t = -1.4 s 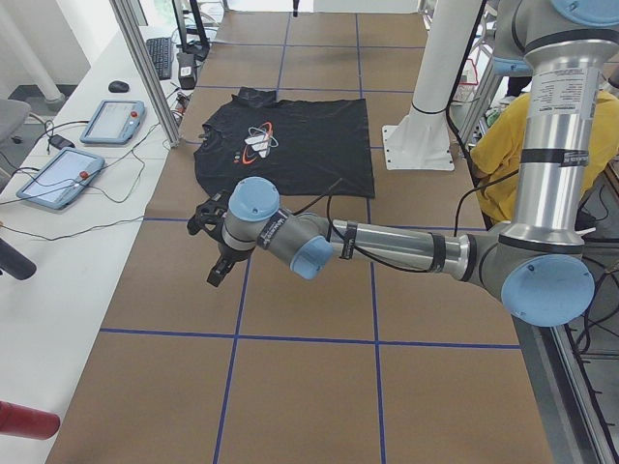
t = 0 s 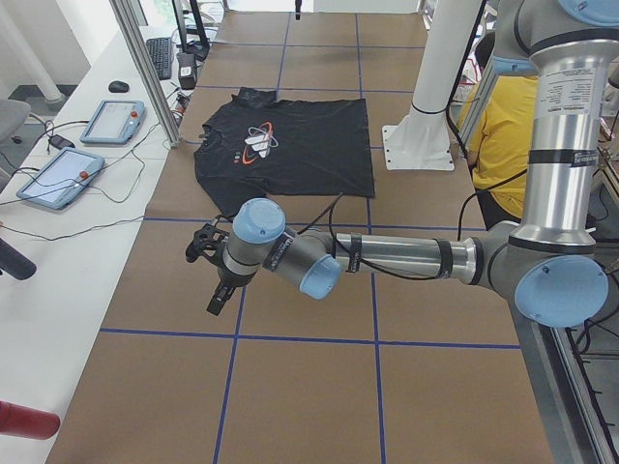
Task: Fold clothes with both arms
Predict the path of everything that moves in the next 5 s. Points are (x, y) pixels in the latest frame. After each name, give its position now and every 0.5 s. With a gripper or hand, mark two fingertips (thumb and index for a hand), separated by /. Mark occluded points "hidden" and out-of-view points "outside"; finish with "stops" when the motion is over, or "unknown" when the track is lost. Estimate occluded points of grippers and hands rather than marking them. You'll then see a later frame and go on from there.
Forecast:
robot's left gripper: (216, 307)/(234, 278) (219, 307)/(238, 277) (219, 304)/(237, 275) (215, 297)/(235, 268) (215, 291)/(235, 263) (216, 288)/(236, 260) stops
robot's right gripper: (299, 18)/(300, 11) (289, 35)/(288, 28) (262, 58)/(263, 51) (242, 72)/(244, 66) (239, 84)/(240, 79) (240, 87)/(241, 82) stops

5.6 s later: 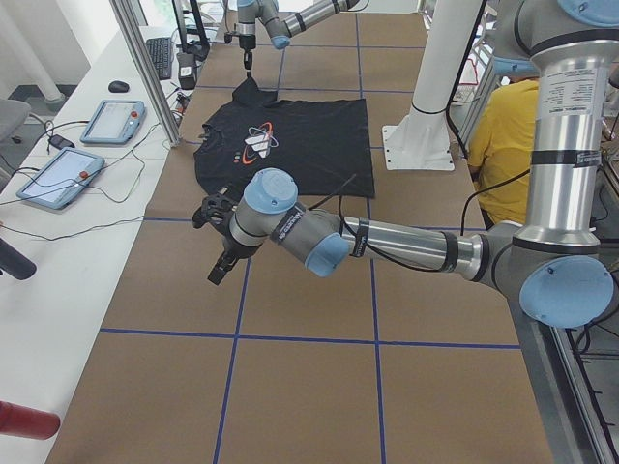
hand on the left: outside outside (486, 35)/(483, 22) (486, 37)/(486, 25) (478, 65)/(475, 57) outside outside outside outside (518, 152)/(512, 141) (522, 144)/(513, 134)
robot's left gripper: (216, 278)/(237, 250) (215, 277)/(236, 250) (215, 276)/(236, 249) (215, 276)/(236, 249) (213, 274)/(235, 247) (203, 265)/(225, 239) (198, 240)/(215, 215) (199, 225)/(213, 203) (207, 223)/(220, 203) (216, 223)/(224, 205) (225, 222)/(230, 209)
robot's right gripper: (250, 75)/(250, 75) (256, 73)/(256, 73) (250, 89)/(250, 89) (251, 110)/(251, 110) (252, 116)/(252, 115) (249, 111)/(255, 105) (268, 96)/(274, 91) (284, 83)/(288, 80) (288, 80)/(292, 76) stops

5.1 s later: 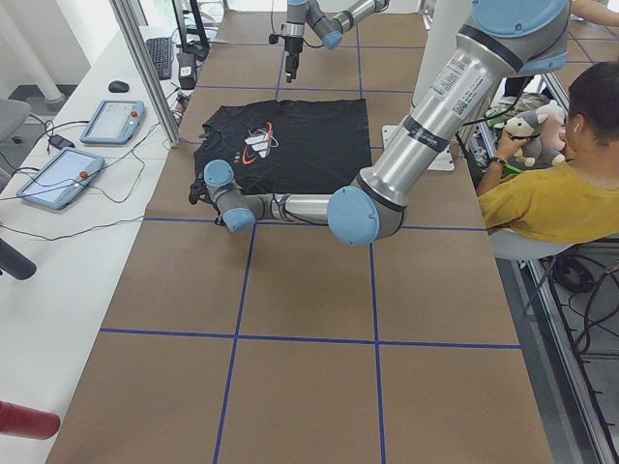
pink plush toy: (551, 130) (546, 128) (541, 125) (539, 122) (537, 120) (537, 123) (536, 126) (535, 126) (533, 126) (539, 128) (544, 131)
grey and white plush toy: (528, 136) (523, 139) (518, 141) (520, 143) (520, 145) (520, 148) (520, 149) (516, 148) (514, 146) (517, 145) (520, 144)
hand on the left: (522, 143)/(514, 133) (517, 146)/(513, 136) (512, 148)/(513, 138) (512, 150)/(512, 140) (512, 152)/(511, 142) (512, 156)/(510, 145) (511, 158)/(508, 146) (509, 154)/(505, 144) (508, 150)/(503, 141) (512, 152)/(507, 142) (515, 153)/(510, 142)
hand on the right: (563, 141)/(561, 131) (559, 143)/(557, 134) (556, 145)/(553, 137) (557, 143)/(553, 136) (557, 142)/(553, 134) (554, 143)/(554, 133) (550, 144)/(553, 134) (546, 148)/(545, 139) (543, 151)/(538, 144) (547, 147)/(543, 140) (552, 144)/(548, 136)
robot's left gripper: (226, 222)/(230, 209) (228, 217)/(229, 215) (224, 200)/(224, 200) (226, 158)/(226, 158) (228, 148)/(228, 148) (233, 150)/(235, 137) (255, 150)/(256, 127) (290, 161)/(290, 137) (305, 155)/(304, 131) stops
robot's right gripper: (290, 81)/(294, 78) (290, 81)/(294, 78) (290, 82)/(294, 78) (291, 83)/(295, 80) (291, 87)/(295, 83) (291, 88)/(295, 84) (296, 92)/(302, 88) (325, 88)/(334, 83) (346, 95)/(356, 90) (362, 98)/(370, 92) (363, 99)/(370, 94)

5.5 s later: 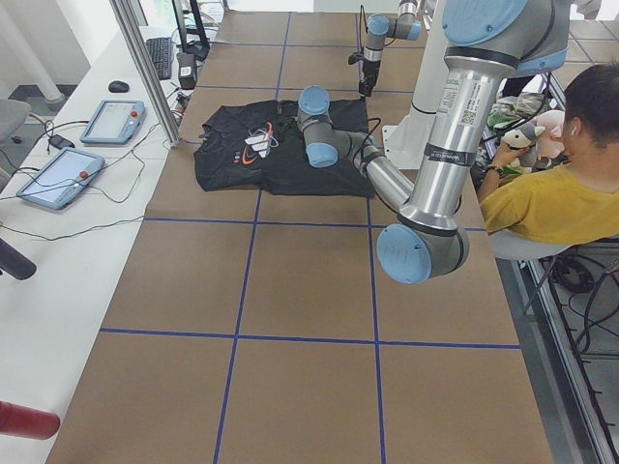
pink plush toy: (549, 133) (548, 131) (548, 129) (547, 130) (546, 132) (545, 133) (543, 131) (541, 128) (539, 127) (535, 127) (525, 128)
grey and white plush toy: (522, 143) (524, 147) (525, 152) (524, 154) (523, 155) (522, 157) (522, 156) (522, 155) (520, 155) (518, 155) (515, 154)
hand on the left: (518, 155)/(514, 143) (519, 152)/(519, 143) (520, 150)/(524, 143) (519, 150)/(525, 143) (518, 151)/(524, 144) (516, 152)/(523, 144) (515, 151)/(521, 143) (513, 150)/(519, 143) (511, 152)/(516, 144) (509, 153)/(512, 145) (505, 153)/(504, 144)
hand on the right: (556, 141)/(552, 132) (556, 136)/(552, 128) (556, 131)/(551, 124) (555, 131)/(552, 124) (554, 132)/(553, 124) (552, 133)/(553, 124) (553, 130)/(552, 120) (554, 129)/(550, 120) (552, 140)/(550, 131) (550, 149)/(549, 140) (546, 150)/(546, 138)
robot's left gripper: (306, 156)/(304, 133) (306, 158)/(304, 134) (305, 160)/(303, 136) (304, 159)/(302, 136) (303, 157)/(301, 134) (331, 161)/(328, 138) (358, 178)/(353, 156) (369, 191)/(363, 173) (378, 192)/(372, 177) (379, 194)/(374, 181) (378, 192)/(375, 186)
robot's right gripper: (363, 99)/(369, 95) (364, 99)/(368, 96) (364, 99)/(368, 96) (365, 99)/(367, 97) (367, 97)/(367, 97) (369, 94)/(369, 94) (372, 89)/(372, 89) stops

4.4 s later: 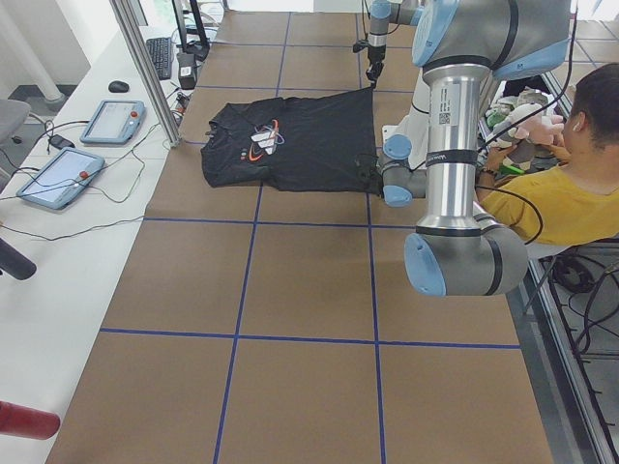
black printed T-shirt: (291, 143) (291, 143) (291, 143) (286, 142) (281, 140) (275, 139) (268, 139) (262, 139) (257, 140) stops
pink plush toy: (538, 127) (527, 128) (518, 129) (524, 135) (529, 142) (535, 144) (540, 139) (546, 134) stops
grey and white plush toy: (518, 155) (515, 154) (512, 154) (510, 154) (508, 154) (509, 151) (514, 139) (519, 128) (522, 124) (522, 134) (517, 142)
hand on the left: (510, 153)/(514, 145) (506, 153)/(506, 144) (502, 154)/(498, 144) (504, 153)/(503, 144) (506, 152)/(507, 144) (507, 152)/(509, 144) (509, 152)/(507, 143) (510, 153)/(504, 143) (511, 154)/(503, 144) (512, 160)/(504, 148) (511, 164)/(502, 152)
robot's left gripper: (379, 194)/(374, 181) (379, 194)/(375, 184) (377, 188)/(377, 188) (378, 170)/(378, 170) (351, 144)/(351, 143) (314, 141)/(314, 141) (284, 153)/(284, 153) (265, 163)/(265, 163) (253, 169)/(253, 169) (240, 176)/(239, 176) (234, 187)/(234, 185)
robot's right gripper: (374, 86)/(374, 86) (374, 86)/(374, 86) (374, 86)/(374, 86) (374, 82)/(374, 82) (360, 75)/(361, 75) (331, 69)/(331, 69) (295, 65)/(295, 65) (270, 64)/(270, 64) (260, 69)/(260, 69) (253, 78)/(253, 78) (248, 84)/(248, 84)

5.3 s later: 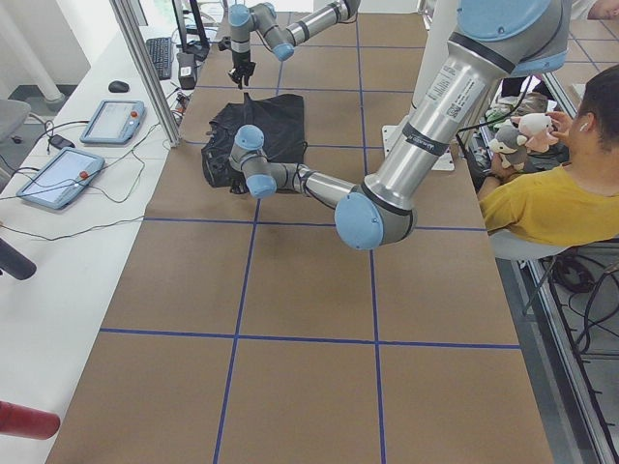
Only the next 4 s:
grey and white plush toy: (509, 146) (509, 145) (509, 145) (510, 145) (513, 149) (516, 153) (519, 155) (521, 156) (524, 157)
hand on the left: (508, 166)/(498, 155) (507, 165)/(498, 153) (506, 164)/(498, 151) (505, 162)/(498, 149) (504, 156)/(497, 144) (503, 150)/(497, 140) (507, 148)/(501, 138) (513, 150)/(511, 139) (520, 152)/(521, 139)
hand on the right: (553, 131)/(548, 114) (549, 140)/(549, 122) (545, 148)/(551, 130) (542, 155)/(550, 137) (541, 155)/(545, 140) (541, 155)/(540, 143) (542, 154)/(540, 143) (544, 153)/(544, 141) (546, 152)/(548, 138)
robot's right gripper: (242, 87)/(247, 84) (255, 85)/(265, 82) (283, 94)/(294, 92) (291, 99)/(301, 96) (294, 100)/(303, 97) (299, 98)/(308, 95) stops

